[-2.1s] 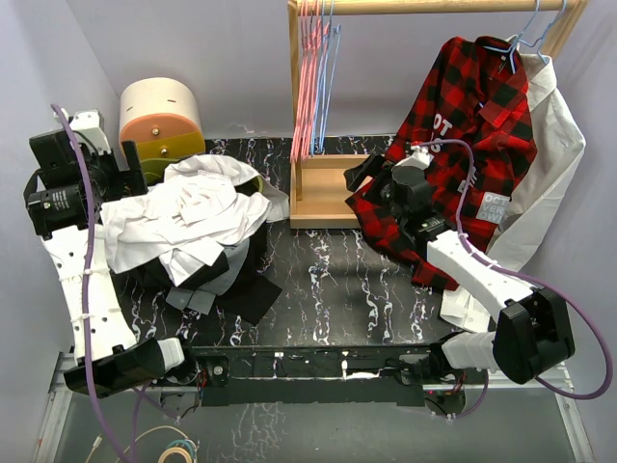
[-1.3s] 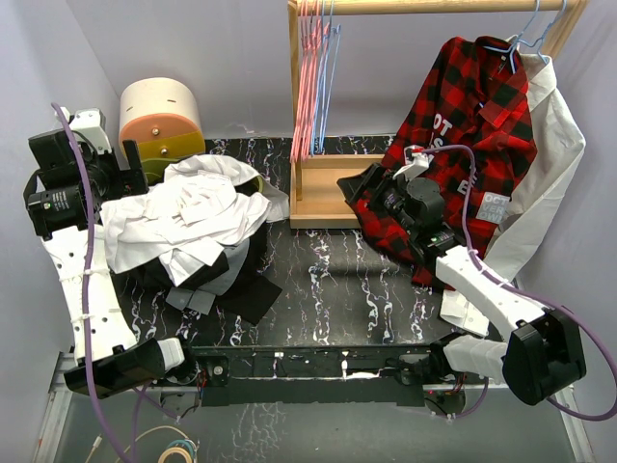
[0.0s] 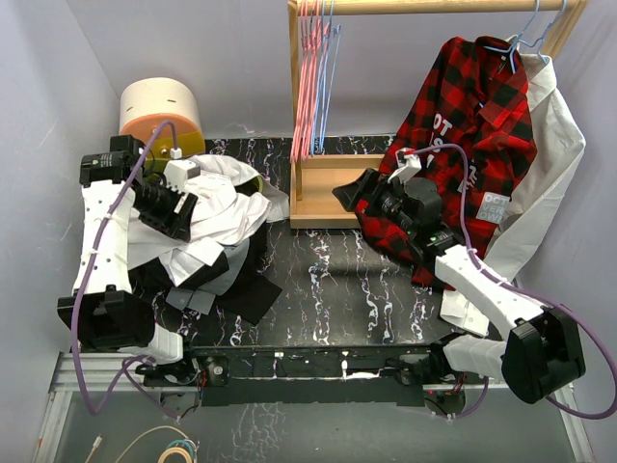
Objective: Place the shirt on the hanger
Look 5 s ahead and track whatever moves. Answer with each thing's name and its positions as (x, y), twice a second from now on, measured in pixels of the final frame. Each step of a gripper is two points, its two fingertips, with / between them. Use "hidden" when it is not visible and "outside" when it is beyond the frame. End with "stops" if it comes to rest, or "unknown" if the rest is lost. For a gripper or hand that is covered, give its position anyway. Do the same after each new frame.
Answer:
white shirt: (185, 214) (188, 214) (191, 216) (192, 225) (193, 225) (217, 214) (269, 221) (289, 269) (292, 281) (292, 281) (290, 286)
robot's left gripper: (171, 229)/(189, 239) (178, 221)/(179, 222) (154, 195)/(156, 196) (155, 193)/(157, 194) (167, 198)/(169, 200) (149, 180)/(187, 204) (152, 186)/(189, 208) (175, 204)/(204, 221) (200, 206)/(222, 224) (232, 231)/(245, 248) (268, 241)/(279, 264)
robot's right gripper: (334, 189)/(359, 191) (307, 216)/(329, 201) (257, 225)/(276, 190) (234, 245)/(241, 203) (178, 226)/(189, 186) (227, 174)/(228, 172) (328, 198)/(329, 197) (311, 314)/(316, 288) (321, 230)/(348, 220) (334, 239)/(360, 237) (307, 311)/(320, 301)

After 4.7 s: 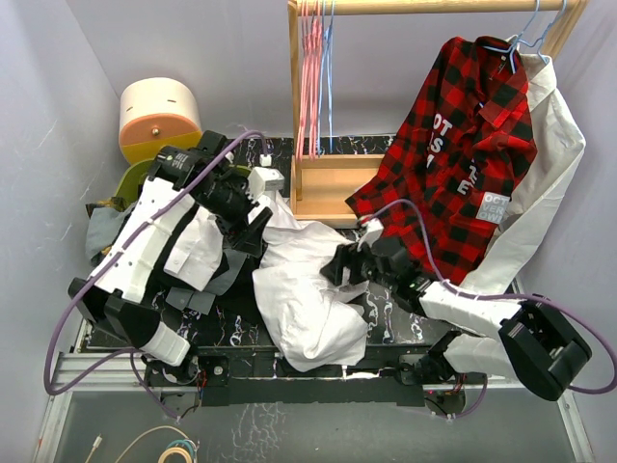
white shirt: (292, 281) (288, 291) (287, 293) (287, 293) (287, 293) (287, 292) (281, 291) (274, 297) stops
blue wire hanger: (330, 77) (330, 77) (343, 77) (347, 79) (335, 80) (329, 83) (330, 73) (344, 79) (358, 76) (362, 75) (354, 77)
robot's left gripper: (250, 236)/(261, 255) (275, 233)/(287, 256) (310, 213)/(318, 238) (323, 234)/(326, 257) (316, 248)/(318, 259) (318, 232)/(318, 233) (273, 220)/(273, 222) (227, 235)/(227, 237) (226, 238)/(227, 239) stops
robot's right gripper: (320, 269)/(341, 263) (309, 323)/(327, 305) (366, 249)/(395, 250) (383, 245)/(413, 250) (389, 246)/(416, 251) (377, 253)/(404, 256) (346, 266)/(373, 256) (336, 266)/(365, 257) (290, 249)/(313, 233) (294, 249)/(311, 238) (295, 250)/(302, 246)

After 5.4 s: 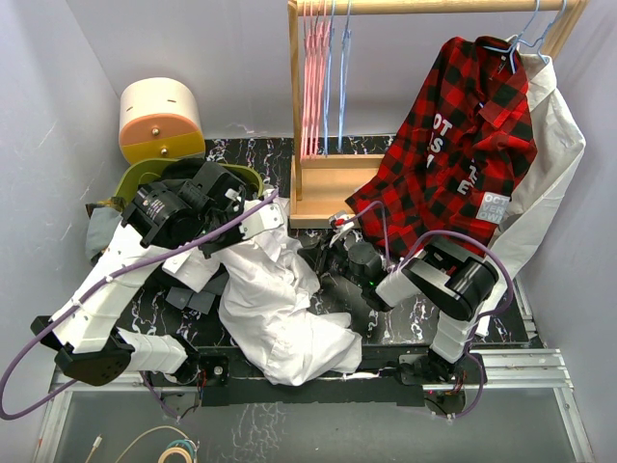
white shirt: (273, 298) (273, 298) (273, 271) (254, 223) (247, 224) (262, 255) stops
robot's left gripper: (222, 239)/(222, 241) (221, 239)/(222, 240) (222, 211)/(223, 213) (183, 125)/(185, 127) (149, 115)/(152, 117) (231, 210)/(233, 211) (223, 194)/(224, 195) (203, 185)/(229, 195) (174, 170)/(212, 181) (168, 177)/(204, 188) (174, 182)/(209, 194)
robot's right gripper: (297, 250)/(300, 248) (300, 252)/(308, 248) (294, 187)/(296, 187) (330, 129)/(331, 129) (358, 107)/(359, 106) (336, 226)/(338, 227) (323, 205)/(324, 206) (331, 208)/(354, 210) (363, 143)/(395, 139) (338, 98)/(361, 99) (340, 105)/(361, 106)

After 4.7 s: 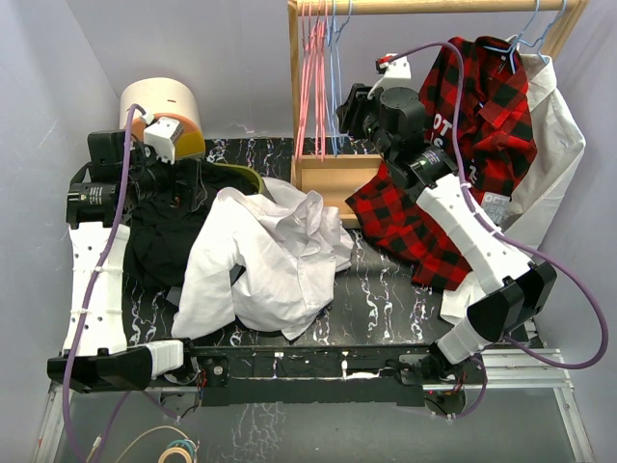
blue wire hanger: (340, 79) (351, 76) (363, 72) (380, 78) (408, 104) (418, 153) (400, 207) (403, 209) (404, 207) (402, 206) (389, 217)
robot's left gripper: (171, 182)/(206, 193) (180, 186)/(213, 199) (239, 212)/(264, 230) (248, 214)/(276, 227) (272, 215)/(278, 219) (282, 188)/(284, 189) (255, 179)/(287, 199) (276, 208)/(298, 225) (277, 205)/(295, 211) (275, 208)/(291, 213) (268, 209)/(269, 210)
robot's right gripper: (339, 108)/(354, 108) (343, 106)/(360, 107) (356, 97)/(358, 97) (382, 92)/(384, 92) (407, 143)/(409, 143) (415, 190)/(417, 190) (398, 244)/(400, 244) (400, 244)/(401, 244) (401, 242)/(403, 242) (398, 243)/(399, 243) (393, 254)/(395, 254)

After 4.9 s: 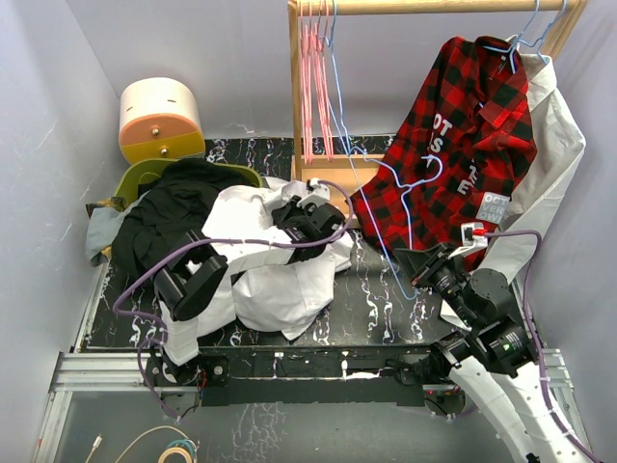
blue wire hanger: (392, 212) (371, 245) (351, 247) (347, 238) (335, 250) (334, 252) (334, 250) (334, 249) (334, 249) (328, 248) (320, 240)
robot's left gripper: (272, 211)/(273, 212) (255, 191)/(257, 191) (261, 203)/(262, 204) (262, 205)/(263, 205) (263, 209)/(265, 209) (269, 222)/(272, 223) (268, 218)/(284, 224) (278, 211)/(294, 216) (276, 215)/(278, 216) (276, 189)/(278, 190) (271, 192)/(273, 192)
robot's right gripper: (394, 249)/(395, 249) (383, 277)/(384, 277) (365, 270)/(366, 270) (355, 258)/(356, 258) (349, 278)/(350, 278) (343, 275)/(343, 274) (344, 272)/(344, 271) (344, 272)/(345, 271) (344, 272)/(345, 272) (340, 274)/(341, 274) (336, 268)/(336, 268)

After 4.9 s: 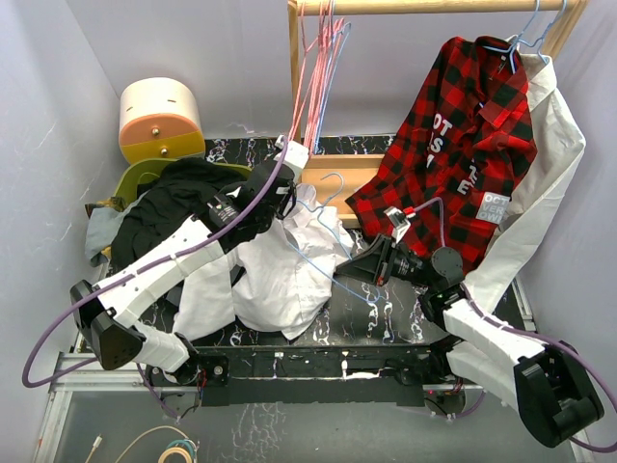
white shirt: (266, 258) (266, 258) (264, 259) (258, 259) (256, 258) (254, 260) (251, 255) (250, 247) stops
blue wire hanger: (320, 241) (317, 233) (300, 232) (289, 234) (285, 236) (279, 239) (271, 213) (269, 186) (270, 182) (269, 184) (268, 188)
robot's left gripper: (274, 192)/(276, 193) (262, 190)/(263, 190) (274, 198)/(276, 199) (261, 216)/(280, 238) (261, 176)/(272, 198) (263, 201)/(270, 217) (262, 206)/(263, 208) (253, 170)/(255, 172) (253, 173)/(255, 175) (250, 176)/(252, 178) (249, 180)/(250, 182)
robot's right gripper: (336, 268)/(336, 268) (342, 268)/(342, 267) (314, 253)/(314, 253) (300, 245)/(300, 245) (298, 252)/(298, 252) (298, 253)/(298, 252) (304, 241)/(308, 225) (348, 256)/(360, 243) (293, 248)/(315, 229) (305, 219)/(309, 217) (341, 214)/(370, 210)

